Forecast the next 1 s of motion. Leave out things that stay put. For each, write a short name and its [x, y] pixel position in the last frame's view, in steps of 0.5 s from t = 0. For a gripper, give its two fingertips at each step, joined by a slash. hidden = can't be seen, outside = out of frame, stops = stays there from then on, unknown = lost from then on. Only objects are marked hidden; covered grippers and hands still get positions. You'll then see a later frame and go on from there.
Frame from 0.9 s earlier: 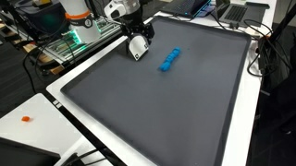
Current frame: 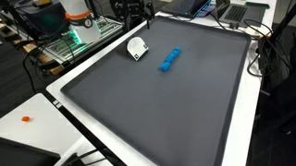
gripper: [129, 30]/[148, 28] [131, 20]/[152, 17] [136, 15]/[156, 10]

